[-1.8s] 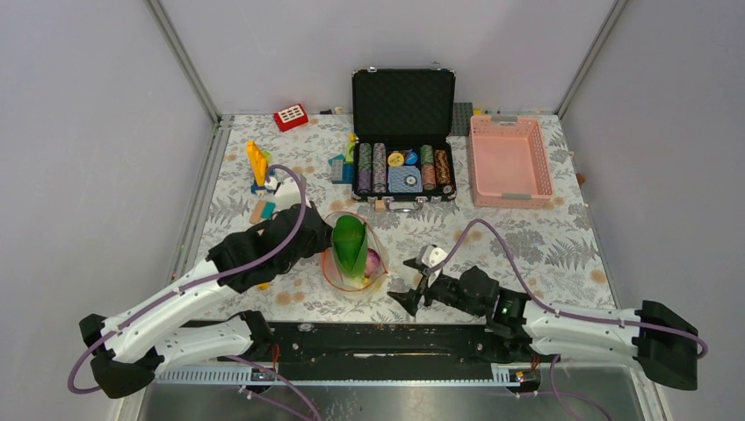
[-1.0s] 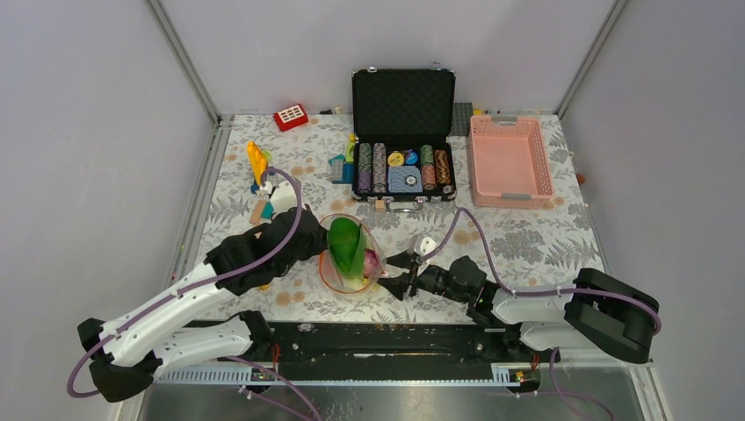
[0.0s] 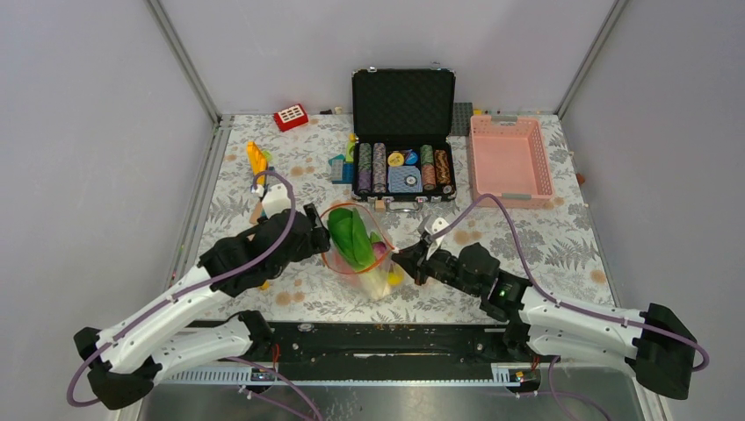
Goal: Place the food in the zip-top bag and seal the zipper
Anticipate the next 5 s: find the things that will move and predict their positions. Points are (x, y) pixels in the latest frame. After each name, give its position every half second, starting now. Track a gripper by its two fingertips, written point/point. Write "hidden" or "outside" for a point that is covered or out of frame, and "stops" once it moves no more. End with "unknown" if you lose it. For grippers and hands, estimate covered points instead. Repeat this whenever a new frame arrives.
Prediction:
clear zip-top bag with orange zipper: (362, 250) (366, 254) (368, 258) (368, 260) (368, 261) (368, 261) (368, 261) (372, 260) (377, 259) (380, 263) (380, 266)
green and white bok choy: (356, 248) (365, 256) (369, 261) (369, 264) (368, 265) (368, 265) (368, 265) (371, 266) (375, 266) (376, 265) (366, 263)
purple onion: (376, 250) (383, 252) (385, 250) (386, 248) (387, 248) (387, 248) (387, 248) (388, 250) (390, 252) (396, 260) (396, 262)
yellow banana: (391, 277) (398, 274) (401, 273) (401, 273) (400, 273) (400, 273) (400, 273) (403, 272) (407, 270) (412, 276) (414, 277)
red fruit: hidden (352, 272) (352, 273) (354, 274) (355, 274) (355, 274) (355, 274) (360, 277) (367, 280) stops
left gripper: (327, 242)/(324, 226) (343, 246)/(350, 232) (358, 253)/(368, 243) (364, 256)/(374, 248) (364, 255)/(375, 249) (364, 255)/(376, 249) (364, 255)/(376, 249) (362, 257)/(376, 248) (359, 259)/(377, 247) (353, 261)/(381, 246) (377, 255)/(400, 249)
right gripper: (393, 259)/(392, 255) (400, 259)/(398, 255) (402, 256)/(402, 252) (400, 260)/(404, 249) (391, 272)/(404, 250) (392, 265)/(404, 241) (392, 262)/(400, 242) (394, 254)/(397, 242) (397, 244)/(397, 240) (401, 251)/(402, 246) (403, 249)/(404, 244)

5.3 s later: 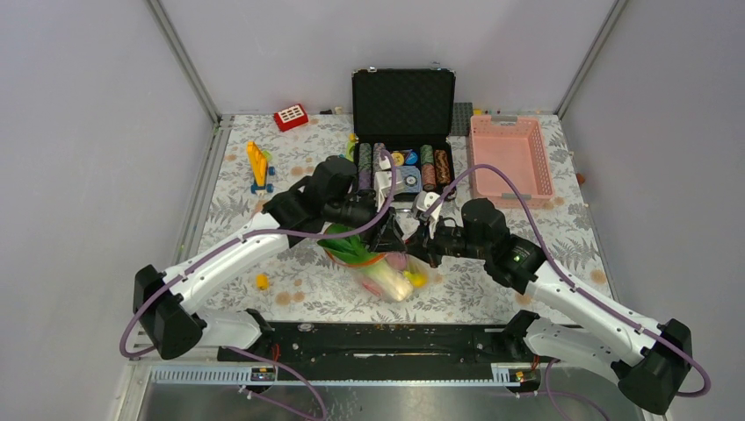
clear zip-top bag with orange zipper: (380, 266) (380, 266) (387, 264) (392, 257) (395, 251) (382, 247) (368, 240) (348, 247) (346, 244) (350, 238) (354, 235)
green and white bok choy: (365, 262) (365, 262) (377, 262) (383, 259) (388, 257) (378, 253) (365, 243) (349, 245) (347, 244) (353, 243) (360, 243)
purple onion: (396, 262) (396, 261) (403, 254) (405, 247) (406, 241) (395, 238) (372, 225) hidden hidden hidden (347, 219)
yellow banana: (414, 278) (414, 276) (422, 274) (426, 268) (429, 262) (421, 251) (397, 224) hidden hidden hidden hidden
red fruit: (370, 284) (370, 283) (378, 281) (379, 276) (378, 270) (371, 274) (364, 271) (349, 280) (352, 279) hidden hidden
left gripper: (384, 250)/(403, 247) (393, 244)/(404, 242) (393, 239)/(400, 236) (379, 238)/(385, 235) (366, 238)/(372, 233) (359, 237)/(365, 233) (349, 229)/(354, 224) (344, 234)/(347, 228) (345, 239)/(347, 233) stops
right gripper: (404, 249)/(405, 244) (403, 249)/(405, 244) (405, 242)/(406, 237) (417, 234)/(418, 230) (427, 227)/(428, 223) (427, 228)/(439, 214) (417, 233)/(436, 212) (383, 249)/(403, 225) (358, 252)/(380, 228) (362, 251)/(375, 233) (374, 250)/(375, 240)

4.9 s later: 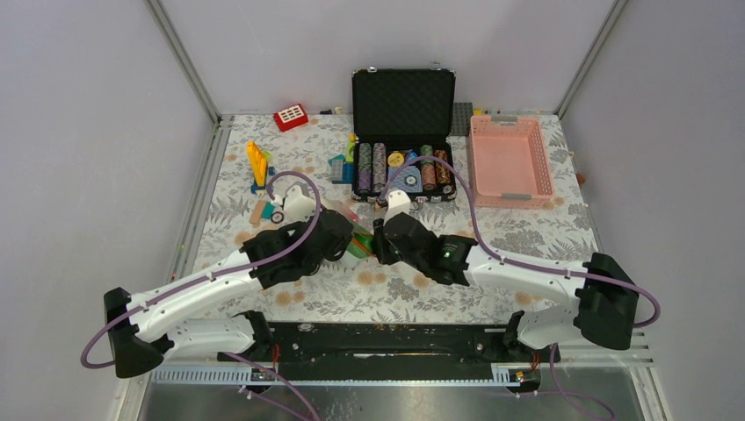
clear zip-top bag with orange zipper: (353, 234) (364, 242) (377, 248) (393, 250) (398, 259) (400, 268) (400, 269) (397, 271) (399, 272) (399, 274) (394, 281)
green and white bok choy: (359, 242) (375, 248) (392, 251) (410, 249) (415, 252) (417, 256) (416, 257) (411, 257) (413, 259) (413, 261) (410, 271)
purple onion: (347, 216) (346, 245) (346, 263) hidden hidden (385, 283) (388, 285) (392, 292) (395, 293) (393, 295) (390, 300)
yellow banana: hidden hidden hidden hidden hidden (384, 295) (384, 298) (378, 307) (378, 308) (376, 309) (369, 314)
left gripper: (346, 241)/(349, 236) (355, 250)/(368, 235) (363, 263)/(382, 243) (369, 280)/(390, 268) (375, 275)/(389, 266) (381, 267)/(388, 261) (383, 268)/(391, 262) (386, 272)/(393, 266) stops
right gripper: (372, 250)/(374, 241) (389, 246)/(390, 239) (405, 241)/(405, 236) (421, 237)/(419, 231) (432, 244)/(428, 235) (439, 250)/(434, 239) (432, 244)/(431, 236) (421, 241)/(421, 235) (422, 237)/(422, 230) (422, 239)/(423, 232) (417, 250)/(418, 243)

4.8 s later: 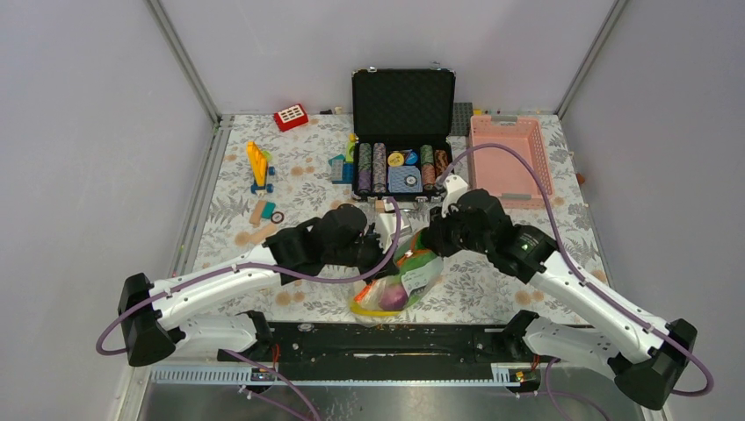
clear zip-top bag with orange zipper: (398, 276) (392, 284) (394, 281) (398, 282) (398, 283) (394, 290) (388, 303) (383, 305) (383, 303) (395, 291) (400, 287)
green and white bok choy: (412, 263) (409, 275) (411, 271) (416, 272) (416, 273) (411, 277) (405, 292) (399, 298) (398, 297) (409, 284) (415, 280)
purple onion: (392, 297) (387, 302) (387, 300) (391, 300) (390, 301) (390, 306) (384, 315) (375, 314) (372, 311) (378, 304) (380, 301)
yellow banana: (374, 311) (364, 314) (367, 310) (379, 312) (377, 313) (375, 323) (366, 334) (356, 328) (355, 322) (371, 316) (376, 314)
right gripper: (421, 242)/(423, 235) (416, 257)/(417, 250) (424, 256)/(424, 247) (432, 250)/(428, 242) (429, 248)/(426, 243) (420, 249)/(419, 244) (412, 267)/(410, 262) (416, 281)/(410, 271) (422, 287)/(412, 268) (436, 278)/(424, 249) (438, 261)/(427, 243)

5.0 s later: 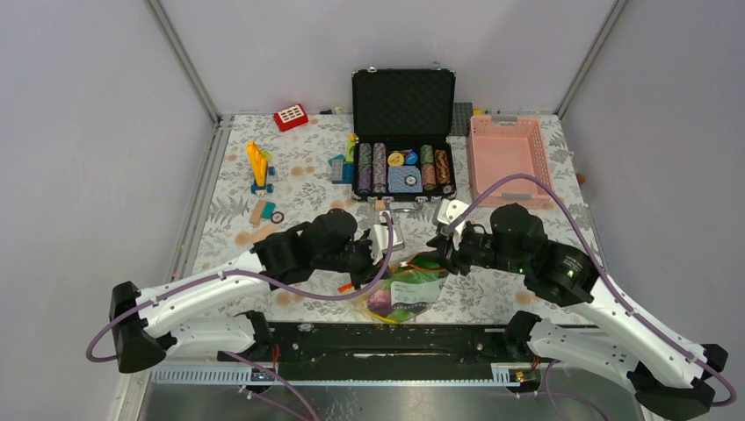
clear zip-top bag with orange zipper: (400, 287) (402, 287) (403, 292) (406, 296) (407, 298) (404, 299) (398, 300) (391, 301) (389, 299) (389, 297) (397, 289)
yellow banana: (376, 314) (376, 314) (378, 313) (382, 313) (382, 314) (379, 317) (373, 322) (370, 327) (365, 324) (365, 322) (374, 313)
right gripper: (438, 262)/(426, 243) (446, 258)/(439, 249) (439, 267)/(432, 258) (445, 281)/(433, 267) (448, 287)/(433, 271) (449, 287)/(437, 271) (443, 283)/(430, 264) (437, 271)/(425, 252) (439, 272)/(432, 263) (439, 269)/(433, 260) (438, 272)/(436, 255)

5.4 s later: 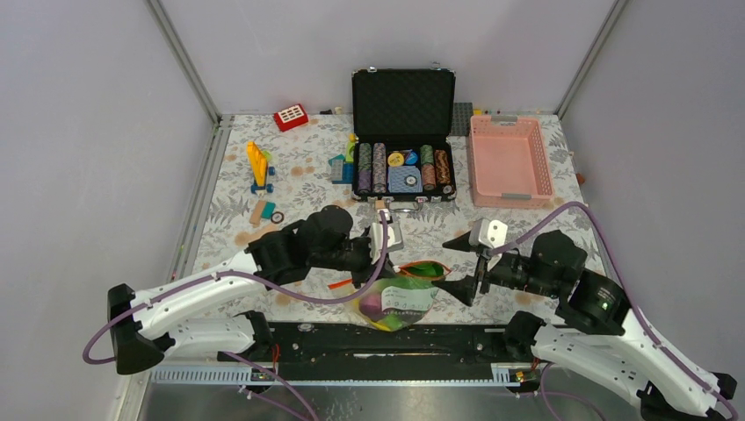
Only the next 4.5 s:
green and white bok choy: (411, 287) (406, 294) (404, 295) stops
left gripper: (380, 278)/(389, 273) (379, 280)/(388, 276) (378, 281)/(387, 278) (377, 281)/(387, 277) (377, 280)/(386, 277) (376, 281)/(386, 277) (374, 285)/(388, 280) (364, 292)/(387, 282) (369, 288)/(384, 282) (374, 286)/(384, 281)
right gripper: (434, 284)/(442, 245) (426, 283)/(417, 267) (415, 280)/(401, 273) (412, 279)/(396, 269) (412, 279)/(399, 267) (404, 275)/(396, 272) (408, 281)/(406, 275) (411, 281)/(407, 278) (411, 284)/(407, 274) (404, 288)/(398, 270)

